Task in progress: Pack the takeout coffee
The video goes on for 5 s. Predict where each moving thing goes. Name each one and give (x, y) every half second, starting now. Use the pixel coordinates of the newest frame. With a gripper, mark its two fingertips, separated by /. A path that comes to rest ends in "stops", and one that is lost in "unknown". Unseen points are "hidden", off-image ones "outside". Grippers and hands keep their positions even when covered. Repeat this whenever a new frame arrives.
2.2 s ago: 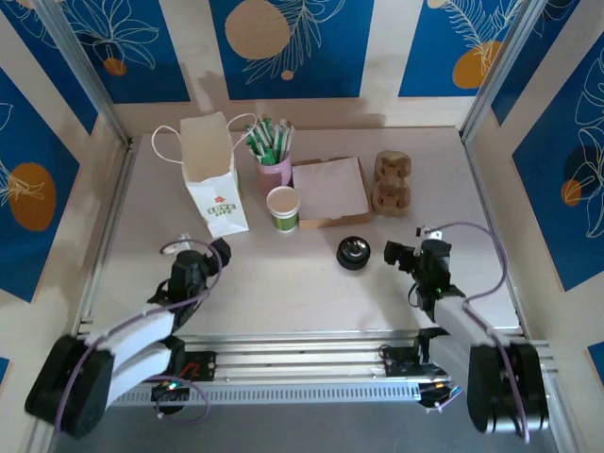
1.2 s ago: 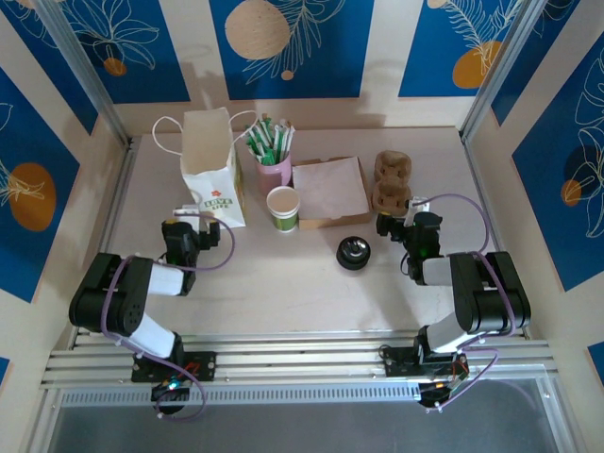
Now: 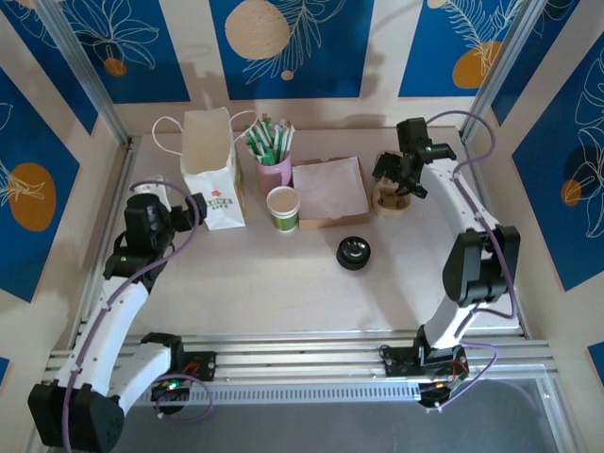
robot's left gripper: (160, 205)/(195, 196) (157, 210)/(193, 201) (159, 210)/(196, 204) (160, 210)/(198, 205) (160, 210)/(198, 205) (162, 211)/(199, 206) (164, 211)/(201, 206) stops
robot's right gripper: (384, 174)/(414, 187) (384, 179)/(409, 186) (382, 177)/(404, 180) (384, 184)/(404, 187) (379, 183)/(399, 185) (331, 178)/(351, 177) (295, 199)/(312, 195) (290, 203)/(303, 200) (292, 201)/(299, 199) (295, 199)/(296, 199) (292, 191)/(292, 191)

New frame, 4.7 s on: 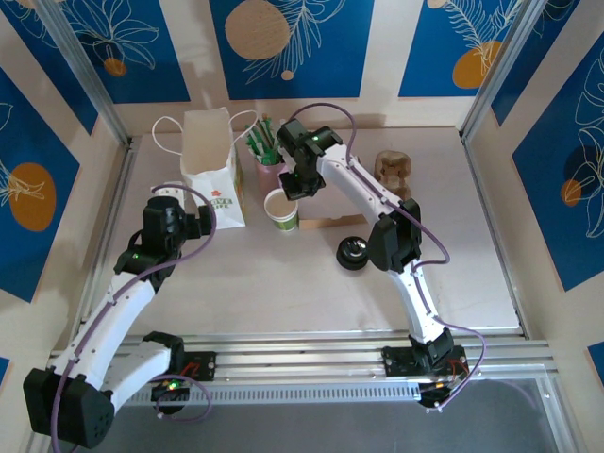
green paper cup: (282, 210) (277, 202) (279, 189) (288, 187) (299, 244) (301, 261) (300, 265) stops
robot's right gripper: (295, 197)/(295, 197) (293, 192)/(293, 192) (297, 186)/(297, 186) (306, 167)/(307, 166) (317, 240)/(318, 240) (315, 255)/(316, 255) (311, 257)/(324, 253) (335, 241)/(363, 235) (342, 251)/(370, 244) stops

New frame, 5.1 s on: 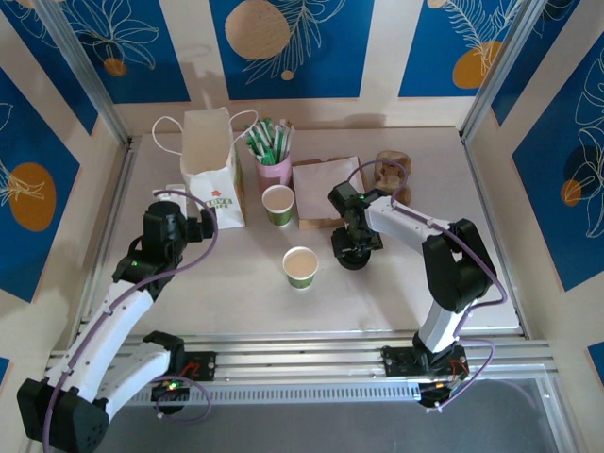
green paper cup: (300, 268) (300, 268) (300, 268) (300, 268) (300, 268) (302, 267) (307, 265) (312, 263) stops
black cup lid: (353, 251) (353, 251) (354, 245) (343, 240) (317, 250) (297, 267) (279, 273) (261, 280) (236, 288) (230, 290) (230, 290)
robot's right gripper: (344, 252)/(368, 247) (345, 252)/(367, 248) (346, 247)/(367, 244) (338, 236)/(358, 232) (307, 252)/(327, 243) (294, 267)/(312, 256) (294, 265)/(310, 255) (297, 259)/(313, 249) (292, 258)/(313, 246) (347, 247)/(377, 243) (339, 248)/(370, 247)

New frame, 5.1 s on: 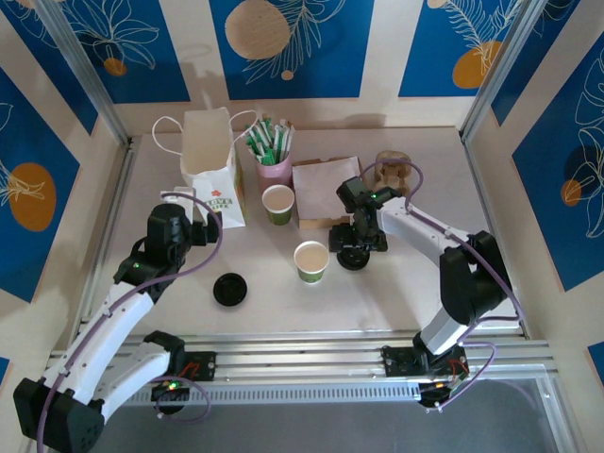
black cup lid: (353, 255) (353, 255) (353, 255) (353, 253) (352, 252) (352, 248) (349, 238) (330, 238) (314, 256) stops
robot's right gripper: (339, 249)/(370, 248) (341, 254)/(372, 253) (341, 256)/(368, 256) (343, 256)/(368, 255) (343, 251)/(367, 250) (344, 251)/(367, 249) (341, 240)/(364, 236) (320, 241)/(344, 234) (307, 260)/(330, 251) (304, 262)/(326, 252) (302, 262)/(324, 252)

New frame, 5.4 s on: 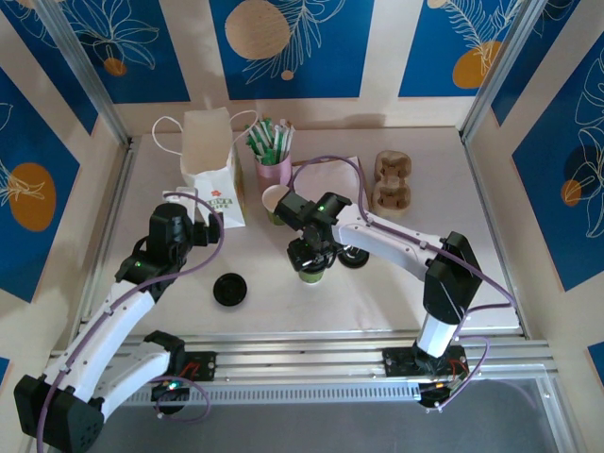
green paper cup: (311, 262) (311, 262) (321, 255) (344, 236) (401, 225) (429, 230) (435, 234) stops
black cup lid: (311, 258) (311, 257) (321, 249) (345, 229) (404, 218) (431, 222) (438, 226) stops
robot's left gripper: (176, 212)/(214, 214) (176, 212)/(214, 214) (176, 212)/(214, 214) (176, 212)/(214, 214) (180, 213)/(218, 216) (186, 214)/(224, 218) (188, 214)/(225, 219) (190, 214)/(227, 219) (186, 213)/(224, 218) (160, 215)/(201, 215) (133, 218)/(176, 211)
robot's right gripper: (303, 263)/(325, 252) (304, 264)/(325, 254) (305, 259)/(326, 250) (326, 240)/(350, 233) (401, 216)/(426, 221) (424, 217)/(448, 225) (428, 219)/(453, 229) (426, 218)/(452, 231) (415, 212)/(444, 223) (298, 264)/(322, 259) (245, 293)/(266, 285)

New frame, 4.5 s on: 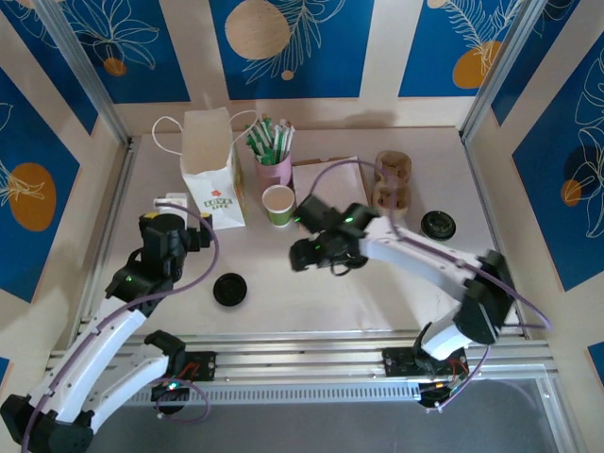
black cup lid: (230, 290) (230, 290) (231, 290) (233, 290) (244, 284) (294, 259) (327, 248) (324, 246) (328, 242) stops
robot's left gripper: (161, 215)/(202, 215) (133, 218)/(177, 211) (132, 218)/(176, 211) (132, 217)/(176, 210) (133, 217)/(176, 210) (145, 215)/(187, 211) (161, 215)/(201, 215) (179, 217)/(218, 222) (196, 219)/(233, 227) (227, 207)/(261, 212) (250, 205)/(274, 205)
robot's right gripper: (300, 262)/(324, 258) (245, 293)/(266, 285) (242, 294)/(259, 288) (244, 291)/(254, 288) (252, 285)/(254, 285) (328, 247)/(329, 247) (340, 253)/(342, 253) (338, 243)/(341, 243) (341, 236)/(351, 236) (341, 224)/(365, 224) (355, 228)/(385, 230)

